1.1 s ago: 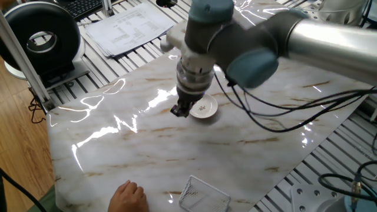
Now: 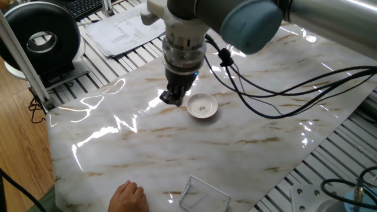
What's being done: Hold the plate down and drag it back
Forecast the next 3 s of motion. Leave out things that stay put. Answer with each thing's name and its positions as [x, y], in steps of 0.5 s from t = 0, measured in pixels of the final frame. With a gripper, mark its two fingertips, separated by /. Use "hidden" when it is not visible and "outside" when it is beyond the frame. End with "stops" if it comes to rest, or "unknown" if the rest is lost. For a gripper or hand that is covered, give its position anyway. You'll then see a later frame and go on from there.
gripper: [178, 105]/[178, 105] [175, 110]/[175, 110] [183, 106]/[184, 106] [193, 99]/[193, 98] [213, 85]/[213, 85] [220, 87]/[220, 87] [216, 89]/[216, 89]

